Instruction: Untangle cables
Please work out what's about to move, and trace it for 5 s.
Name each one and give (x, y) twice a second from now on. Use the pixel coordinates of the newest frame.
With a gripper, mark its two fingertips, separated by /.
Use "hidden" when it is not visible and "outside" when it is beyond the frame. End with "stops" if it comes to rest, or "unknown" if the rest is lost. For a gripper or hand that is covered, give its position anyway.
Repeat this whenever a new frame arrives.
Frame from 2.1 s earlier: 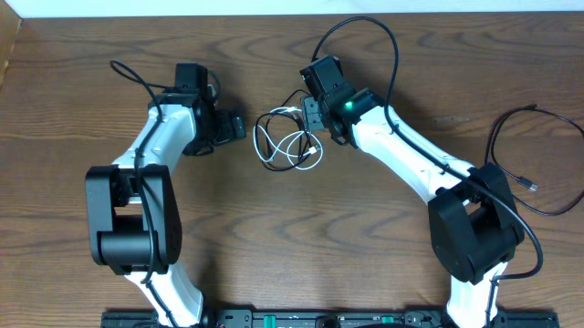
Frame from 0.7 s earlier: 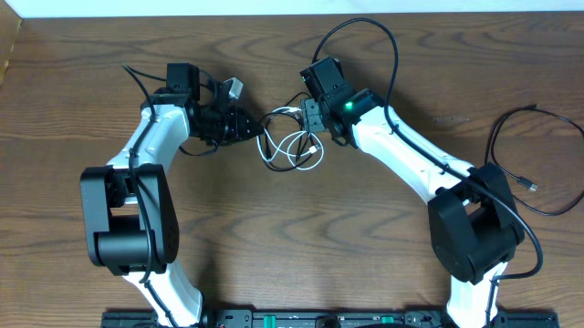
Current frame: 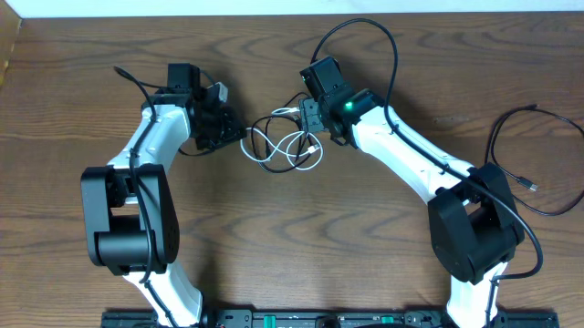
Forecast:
white cable: (284, 143) (281, 144) (281, 144) (281, 146) (288, 151) (299, 156) stops
black cable: (283, 138) (281, 138) (282, 142) (283, 142) (290, 150) (298, 156) stops
robot's left gripper: (237, 136)/(245, 133) (230, 138)/(239, 134) (230, 138)/(239, 134) (228, 138)/(239, 133) (227, 138)/(238, 133) (227, 138)/(238, 133) (228, 138)/(239, 133) (250, 140)/(264, 136) (251, 139)/(265, 135) (253, 143)/(266, 140) (262, 144)/(275, 143)
robot's right gripper: (308, 111)/(337, 107) (307, 112)/(336, 107) (299, 130)/(325, 126) (303, 138)/(319, 136) (306, 100)/(336, 95) (310, 120)/(339, 115) (322, 126)/(349, 123) (332, 139)/(355, 139) (303, 148)/(322, 149) (280, 152)/(298, 150) (295, 147)/(316, 146)

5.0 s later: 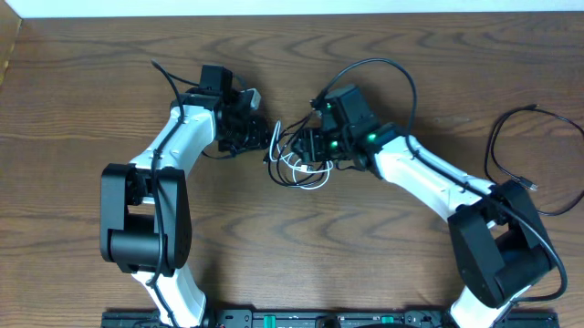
white cable: (298, 159) (304, 161) (306, 165) (307, 169) (309, 176) (308, 181) stops
black cable: (294, 156) (297, 155) (300, 157) (303, 161) (303, 169) (302, 175) (303, 176) (304, 175) (304, 175) (306, 173) (308, 172)
robot's left gripper: (262, 144)/(275, 143) (267, 158)/(284, 153) (285, 166)/(304, 162) (290, 178)/(310, 173) (300, 187)/(321, 184) (301, 190)/(315, 189) (288, 192)/(305, 195) (288, 187)/(307, 190) (289, 186)/(307, 190) (289, 185)/(308, 189) (291, 179)/(310, 186)
robot's right gripper: (295, 147)/(316, 146) (317, 162)/(338, 165) (322, 169)/(344, 172) (322, 170)/(344, 173) (322, 170)/(343, 173) (322, 170)/(343, 173) (321, 167)/(337, 165) (313, 166)/(323, 162) (307, 149)/(318, 150) (320, 155)/(321, 155) (331, 153)/(331, 153)

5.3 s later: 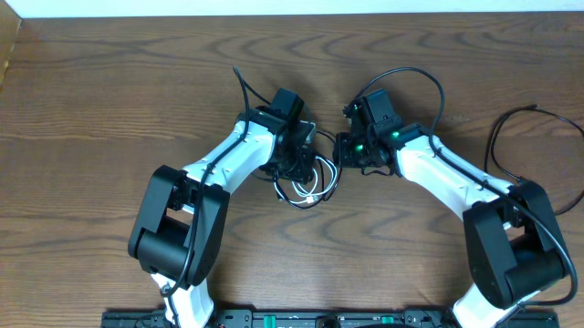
white cable: (308, 180) (307, 180) (306, 180) (304, 181) (304, 181) (304, 181) (302, 181) (301, 181) (299, 180) (297, 179) (297, 156)
robot's left gripper: (294, 173)/(312, 178) (291, 171)/(305, 173) (274, 176)/(288, 177) (278, 165)/(292, 166) (301, 166)/(317, 167) (294, 167)/(310, 167) (289, 170)/(305, 170) (289, 170)/(303, 170) (293, 171)/(299, 171) (292, 173)/(293, 173) (278, 133)/(279, 132)
robot's right gripper: (335, 155)/(335, 155) (340, 153)/(340, 153) (341, 152)/(341, 152) (341, 152)/(341, 152) (342, 152)/(342, 152) (347, 150)/(347, 150) (350, 149)/(350, 149) stops

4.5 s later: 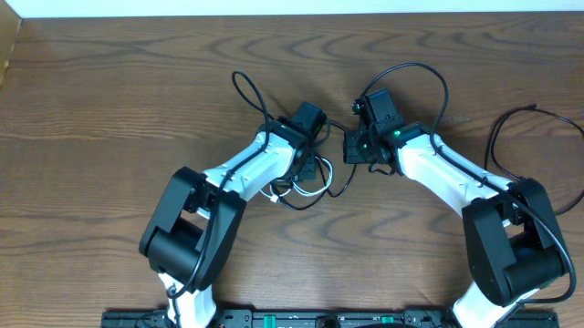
white cable: (297, 179) (297, 156) (251, 126) (237, 114) (242, 141) (246, 162) stops
black cable: (316, 169) (315, 160) (314, 153) (309, 154) (305, 160) (301, 165) (296, 165) (295, 166) (302, 167) stops
robot's left gripper: (292, 173)/(293, 173) (278, 133)/(279, 132) (235, 92)/(237, 92) (218, 93)/(221, 93) (218, 113)/(242, 104) (211, 141)/(235, 133) (186, 148)/(207, 133) (210, 144)/(223, 134) (231, 150)/(245, 142) (238, 161)/(253, 155) (228, 165)/(260, 152)
robot's right gripper: (350, 148)/(350, 148) (353, 147)/(353, 147) (353, 147)/(353, 147) (354, 147)/(354, 147) (353, 147)/(354, 147) (352, 146)/(357, 146) (336, 139)/(339, 139) (315, 127)/(315, 127) (347, 146)/(347, 146) (355, 150)/(355, 150) (355, 150)/(355, 150)

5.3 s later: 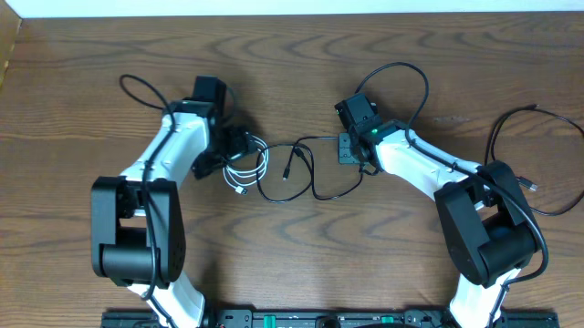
white cable: (246, 162) (246, 162) (246, 162) (247, 162) (247, 162) (247, 162) (245, 155) (238, 134) (208, 119) (169, 125) (146, 132)
black cable: (306, 169) (306, 169) (306, 169) (306, 169) (306, 169) (306, 169) (305, 167) (301, 159) (288, 147) (276, 147) (266, 153)
robot's left gripper: (212, 170)/(249, 152) (217, 181)/(236, 166) (221, 176)/(233, 165) (225, 169)/(230, 164) (231, 168)/(234, 165) (232, 167)/(233, 166) (230, 156)/(231, 155) (199, 100)/(201, 99) (151, 57)/(153, 56) (83, 62)/(84, 60) (66, 67)/(67, 65)

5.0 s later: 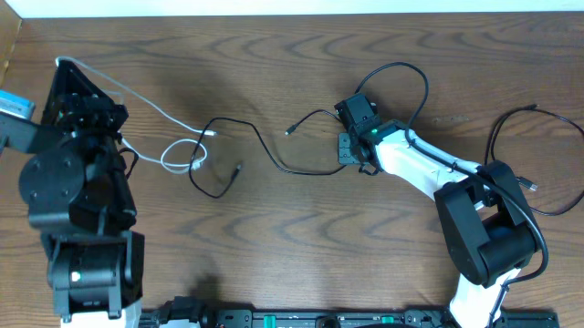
white cable: (146, 132) (141, 133) (149, 150) (166, 159) (183, 167) (202, 170) (224, 169) (245, 169) (250, 167) (245, 161) (226, 148)
black cable: (266, 153) (266, 152) (270, 151) (278, 151) (286, 151) (297, 157) (311, 166) (324, 176) (322, 181) (316, 183) (316, 182)
robot's left gripper: (66, 67)/(67, 65) (93, 74)/(94, 72) (115, 129)/(116, 127) (144, 151)/(145, 150) (204, 134)/(205, 133) (258, 141)/(259, 140) (287, 151)/(288, 150) (284, 150)/(286, 150) (287, 150)/(288, 149) (287, 143)/(288, 142) (243, 116)/(245, 116)
robot's right gripper: (355, 150)/(355, 150) (355, 150)/(355, 150) (355, 150)/(355, 150) (355, 150)/(355, 150) (355, 149)/(355, 149) (355, 149)/(355, 149) (355, 149)/(355, 149) (346, 149)/(363, 150) (331, 151)/(355, 148) (329, 136)/(363, 126) (347, 154)/(379, 150)

